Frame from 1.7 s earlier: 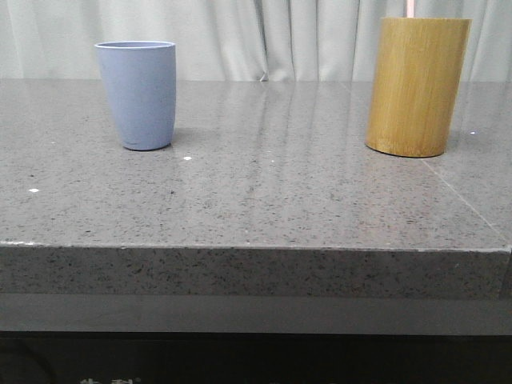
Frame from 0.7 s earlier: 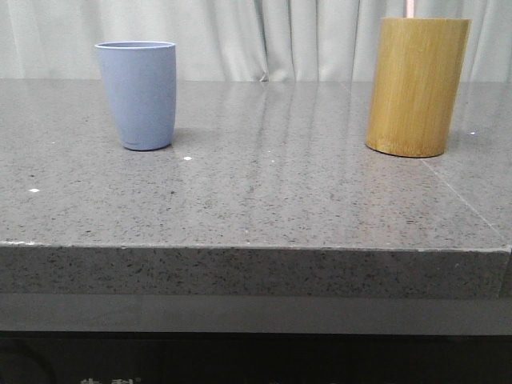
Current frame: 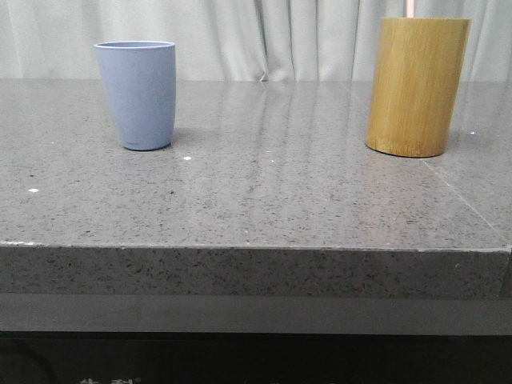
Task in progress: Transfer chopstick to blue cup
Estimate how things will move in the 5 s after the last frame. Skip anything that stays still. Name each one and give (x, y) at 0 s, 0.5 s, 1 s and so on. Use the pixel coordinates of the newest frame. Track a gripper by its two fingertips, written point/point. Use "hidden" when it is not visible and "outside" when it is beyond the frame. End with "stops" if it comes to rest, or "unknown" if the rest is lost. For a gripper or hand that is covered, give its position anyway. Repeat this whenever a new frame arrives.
blue cup: (139, 94) (139, 94) (139, 94) (139, 94) (139, 94) (139, 94) (138, 95) (199, 69) (279, 78) (305, 94) (306, 94)
black gripper: outside outside outside outside outside (72, 55)/(146, 56) (88, 68)/(128, 67) (160, 49)/(177, 45) (242, 56)/(259, 54) (272, 71)/(291, 69) outside

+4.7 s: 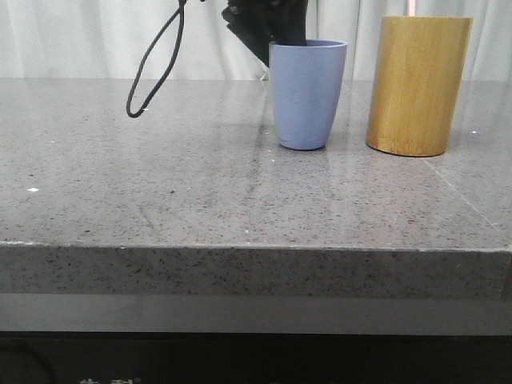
pink chopstick: (410, 50) (410, 50) (410, 50) (410, 50) (410, 50) (410, 50) (410, 50) (420, 25) hidden hidden (310, 26)

